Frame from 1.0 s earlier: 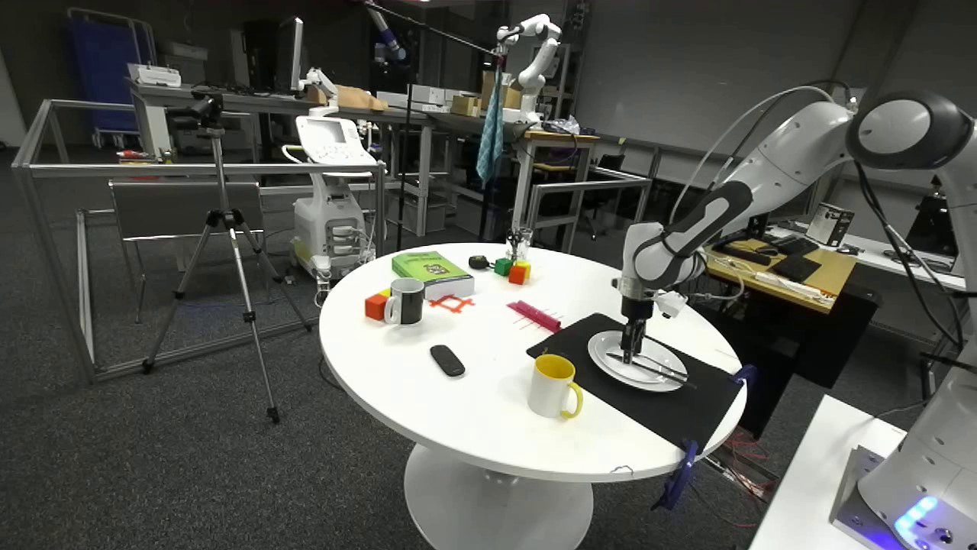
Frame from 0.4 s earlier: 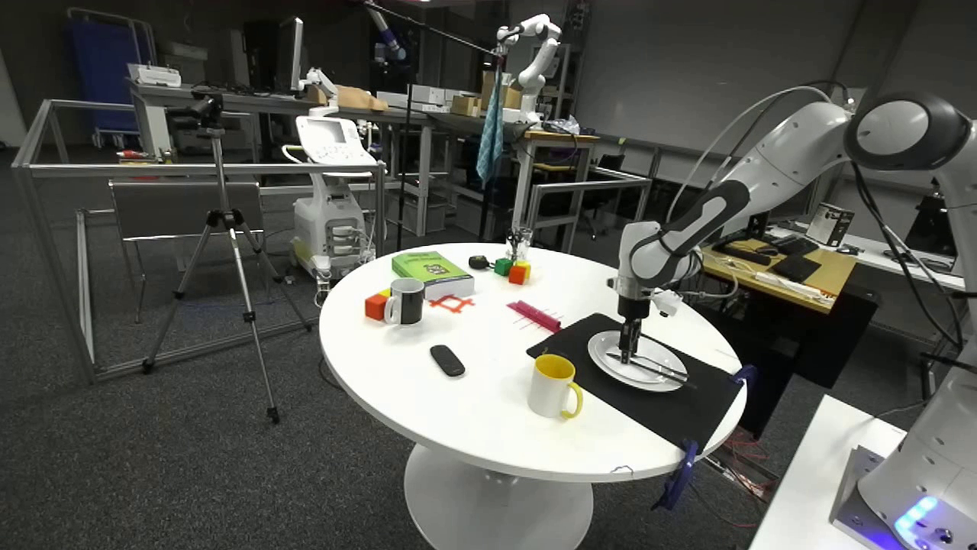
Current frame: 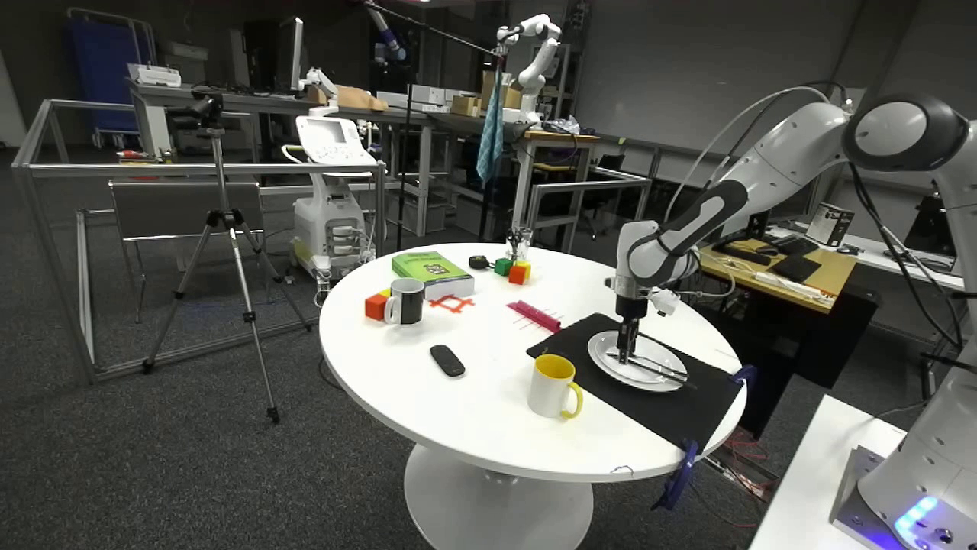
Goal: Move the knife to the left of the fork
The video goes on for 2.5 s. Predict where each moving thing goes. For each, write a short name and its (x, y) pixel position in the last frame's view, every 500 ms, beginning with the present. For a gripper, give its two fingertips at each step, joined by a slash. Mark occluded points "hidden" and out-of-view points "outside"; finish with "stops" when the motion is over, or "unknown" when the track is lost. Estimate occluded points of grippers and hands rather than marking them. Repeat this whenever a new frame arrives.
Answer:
gripper: (630, 352)/(623, 364) (630, 350)/(624, 362) (643, 333)/(636, 347) (683, 319)/(676, 337) (697, 310)/(689, 330) (706, 297)/(694, 315)

